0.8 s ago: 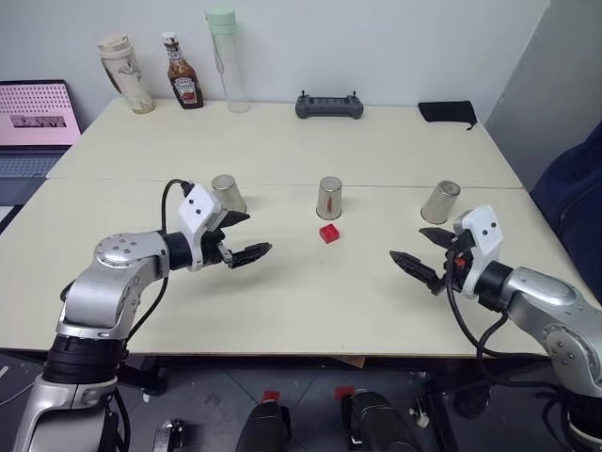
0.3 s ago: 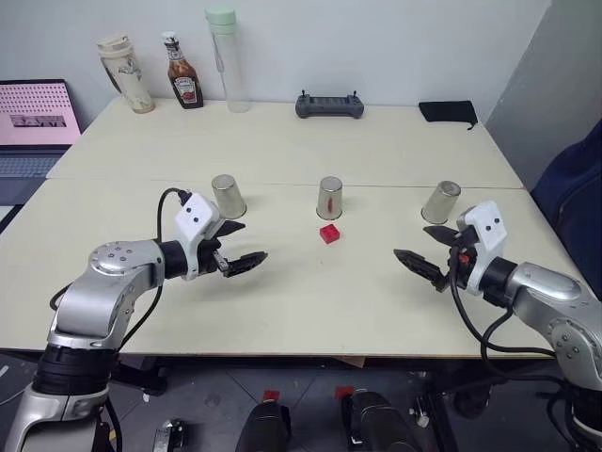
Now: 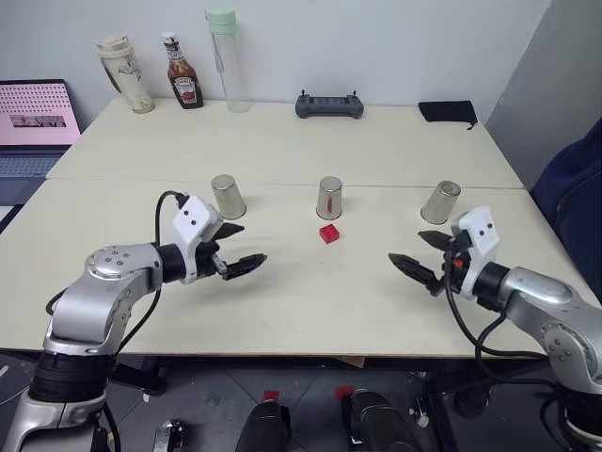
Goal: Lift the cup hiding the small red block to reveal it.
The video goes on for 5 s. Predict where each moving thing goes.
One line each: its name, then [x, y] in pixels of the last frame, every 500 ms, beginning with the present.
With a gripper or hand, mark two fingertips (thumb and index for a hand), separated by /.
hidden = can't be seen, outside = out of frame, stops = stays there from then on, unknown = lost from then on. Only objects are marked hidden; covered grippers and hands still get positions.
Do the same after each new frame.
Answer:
metal cup: [329, 198] [329, 198] [329, 198] [330, 198] [333, 197] [345, 184] hidden [447, 204] stops
metal cup: [440, 202] [440, 202] [440, 202] [440, 202] [439, 202] [420, 206] [352, 203] [325, 202] stops
left gripper: [245, 228]/[266, 256] [240, 223]/[263, 251] [238, 219]/[261, 248] [236, 217]/[259, 247] [235, 216]/[258, 244] [236, 214]/[259, 244] [237, 213]/[259, 242] [241, 215]/[262, 244] [289, 215]/[309, 247] [358, 207]/[382, 239] [385, 204]/[410, 235]
right gripper: [418, 233]/[388, 254] [418, 231]/[388, 252] [418, 230]/[388, 250] [416, 229]/[386, 249] [415, 229]/[385, 249] [415, 229]/[385, 248] [415, 227]/[385, 247] [427, 230]/[395, 248] [445, 227]/[413, 241] [454, 202]/[429, 218] [457, 190]/[434, 205]
hand on the left: outside outside outside [384, 161]/[369, 157] [345, 203]/[316, 204] [366, 195]/[343, 192] [413, 198]/[401, 193] [457, 196]/[437, 187] [523, 204]/[516, 195] outside outside
hand on the right: outside outside outside outside outside [429, 198]/[402, 202] [362, 202]/[334, 206] [443, 238]/[421, 243] outside outside outside

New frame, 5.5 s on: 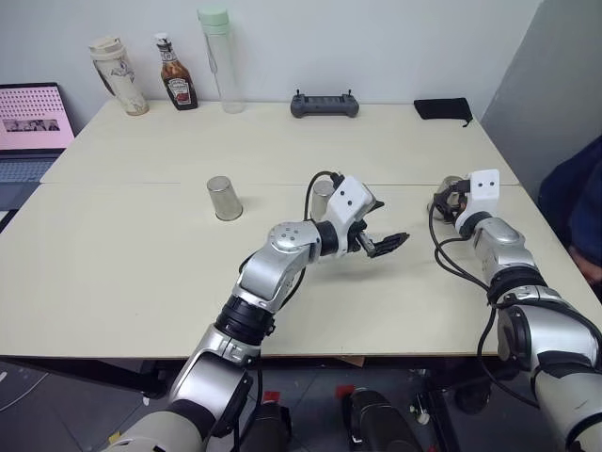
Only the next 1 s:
metal cup: [445, 199] [463, 205] [472, 222]
right gripper: [454, 186]/[434, 199] [473, 192]/[451, 206] [483, 208]/[461, 225]
hand on the right: [576, 252]/[589, 280] [585, 252]/[571, 258] [573, 238]/[563, 250]

